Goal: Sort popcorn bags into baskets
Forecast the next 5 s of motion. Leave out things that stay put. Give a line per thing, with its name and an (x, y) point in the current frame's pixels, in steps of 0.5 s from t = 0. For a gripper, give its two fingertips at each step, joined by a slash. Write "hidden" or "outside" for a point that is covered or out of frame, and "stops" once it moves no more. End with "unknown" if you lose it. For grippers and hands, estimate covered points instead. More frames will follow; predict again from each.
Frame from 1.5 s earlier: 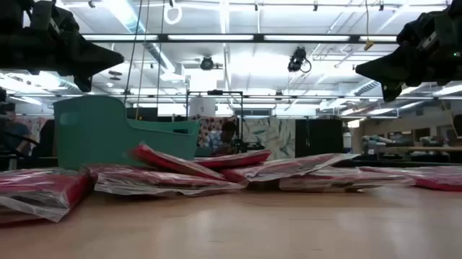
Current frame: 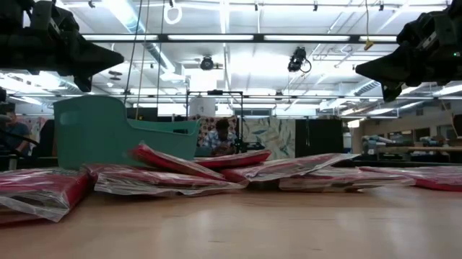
robot's left gripper: (121, 59)/(121, 58) (121, 58)/(121, 58) (121, 43)/(121, 42) (115, 32)/(114, 32) (118, 35)/(117, 34) (120, 45)/(116, 38) (116, 59)/(112, 52) (117, 60)/(113, 51) (118, 55)/(114, 46) stops
robot's right gripper: (355, 70)/(355, 71) (355, 70)/(355, 71) (356, 50)/(356, 50) (357, 30)/(357, 31) (331, 55)/(331, 56) (293, 51)/(293, 52) (245, 67)/(245, 68) (215, 104)/(219, 104) (153, 131)/(163, 122) (120, 163)/(136, 143) (154, 164)/(162, 151)

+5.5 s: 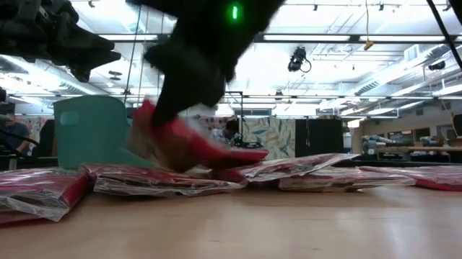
red popcorn bag: (180, 140) (206, 95) (182, 64) (152, 61) (134, 89) (130, 116) (140, 123) hidden hidden hidden hidden
teal plastic basket: (125, 135) (125, 135) (125, 135) (125, 135) (122, 135) (115, 134) stops
robot's left gripper: (118, 55)/(114, 46) (118, 53)/(114, 44) (119, 55)/(116, 47) (112, 29)/(104, 17) (117, 36)/(113, 26) (117, 37)/(113, 27) (117, 38)/(113, 28) (119, 39)/(117, 32) (117, 36)/(111, 25) (122, 54)/(118, 44) (118, 52)/(111, 40)
robot's right gripper: (157, 119)/(157, 119) (208, 48)/(208, 48) (194, 35)/(194, 35) (164, 20)/(164, 20) (139, 52)/(139, 52) (141, 90)/(141, 89) (160, 104)/(160, 98) (173, 93)/(173, 88) (194, 111)/(196, 109) (223, 133)/(226, 134) (333, 137)/(333, 134)

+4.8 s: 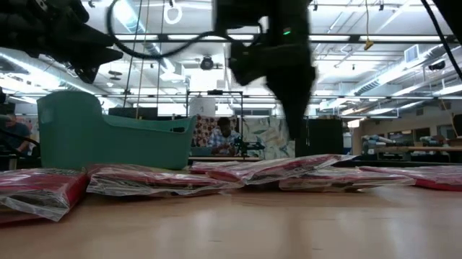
red popcorn bag: (414, 178) (414, 178) (414, 178) (414, 176) (403, 172) (340, 147) (281, 127) (237, 106) (209, 73) (177, 61) (145, 76)
red popcorn bag: (283, 169) (283, 169) (283, 169) (283, 169) (283, 169) (282, 170) (278, 171) (274, 173) stops
robot's left gripper: (120, 53)/(114, 43) (115, 51)/(107, 40) (115, 51)/(107, 39) (115, 51)/(107, 39) (115, 51)/(107, 40) (115, 51)/(107, 40) (115, 51)/(107, 40) (115, 43)/(107, 32) (117, 32)/(108, 23) (120, 35)/(113, 25) (107, 13)/(97, 1)
robot's right gripper: (295, 140)/(297, 140) (359, 152)/(361, 146) (364, 167)/(369, 161) (363, 181)/(366, 178) (340, 168)/(341, 168) (280, 110)/(280, 110) (241, 87)/(241, 87) (214, 58)/(214, 58) (196, 27)/(196, 27) (170, 12)/(170, 12) (133, 24)/(133, 24)

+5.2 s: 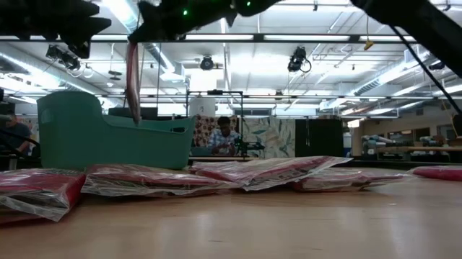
red popcorn bag: (134, 85) (139, 124) hidden hidden hidden hidden hidden hidden hidden hidden hidden
robot's left gripper: (108, 21)/(100, 11) (109, 24)/(101, 13) (109, 24)/(101, 13) (109, 25)/(101, 14) (109, 26)/(101, 16) (109, 27)/(101, 16) (108, 30)/(100, 20) stops
robot's right gripper: (129, 37)/(129, 37) (122, 84)/(122, 84) (118, 95)/(119, 95) (133, 74)/(137, 74) (171, 96)/(175, 96) (200, 103)/(203, 102) (228, 124)/(231, 121) (254, 135)/(261, 136) (262, 156)/(278, 162) (247, 162)/(265, 173) (246, 172)/(251, 175)

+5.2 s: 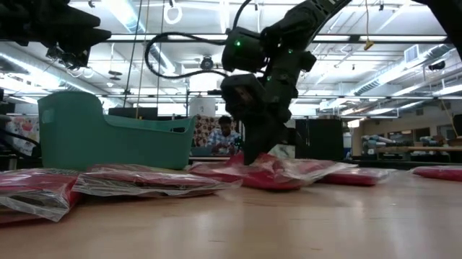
red popcorn bag: (270, 173) (212, 107) (149, 71) (126, 85) (121, 103) hidden hidden hidden hidden hidden hidden
robot's left gripper: (109, 33)/(101, 23) (109, 29)/(101, 18) (106, 12)/(98, 1) (106, 15)/(98, 5) (106, 18)/(98, 8) (106, 18)/(98, 8) (106, 19)/(98, 9) (105, 24)/(97, 14) (107, 26)/(100, 16) stops
robot's right gripper: (246, 164)/(247, 165) (199, 86)/(200, 87) (168, 58)/(169, 59) (159, 78)/(160, 79) (142, 86)/(144, 89) (135, 81)/(139, 88) (133, 85)/(139, 93) (130, 75)/(138, 80) (195, 110)/(201, 110) (334, 128)/(336, 123) (438, 143)/(440, 137)

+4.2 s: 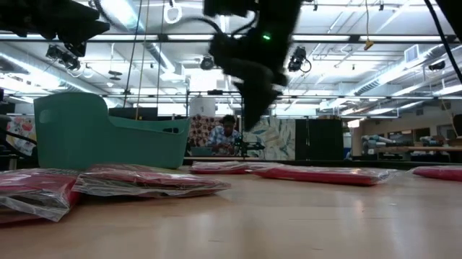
red popcorn bag: (442, 173) (442, 173) (442, 173) (442, 173) (442, 173) (442, 173) (368, 135) (294, 97) (175, 82) (136, 96) hidden
robot's right gripper: (246, 131)/(250, 129) (382, 138)/(383, 132) (445, 150)/(450, 145) (451, 160)/outside (450, 175)/outside outside (434, 156)/(435, 156) (277, 82)/(278, 82) (172, 77)/(172, 76) (135, 92)/(135, 92) (126, 117)/(123, 110)

